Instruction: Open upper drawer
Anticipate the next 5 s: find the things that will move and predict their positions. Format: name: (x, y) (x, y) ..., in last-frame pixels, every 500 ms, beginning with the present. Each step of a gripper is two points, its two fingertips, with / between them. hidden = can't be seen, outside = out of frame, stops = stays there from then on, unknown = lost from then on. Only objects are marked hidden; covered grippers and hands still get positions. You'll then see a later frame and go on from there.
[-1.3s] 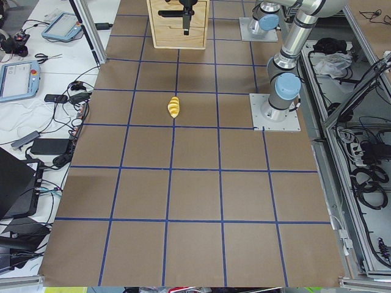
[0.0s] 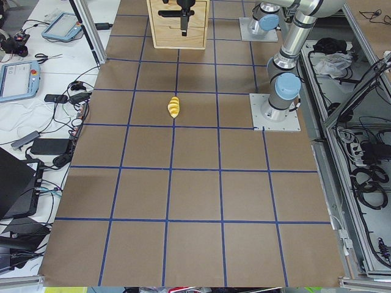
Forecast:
black robot gripper: (184, 36)/(184, 33) (176, 40)/(176, 36) (170, 39)/(170, 35) (166, 35)/(166, 32) (168, 32)/(168, 29) (171, 30)/(171, 27) (173, 29)/(173, 26) (174, 30)/(174, 27) (175, 31)/(175, 28) (174, 32)/(174, 29) (172, 34)/(172, 31)

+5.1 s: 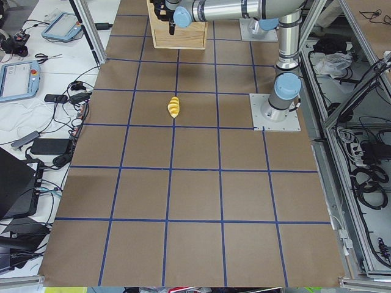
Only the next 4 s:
wooden drawer with black handle: (177, 14) (177, 19) (177, 23) (177, 27) (177, 28) stops
black robot gripper: (172, 35)/(172, 32) (171, 40)/(171, 36) (170, 44)/(170, 41) (170, 48)/(170, 45) (170, 50)/(170, 46) (170, 52)/(170, 48) (174, 51)/(174, 47) (182, 44)/(182, 41) (187, 37)/(187, 33)

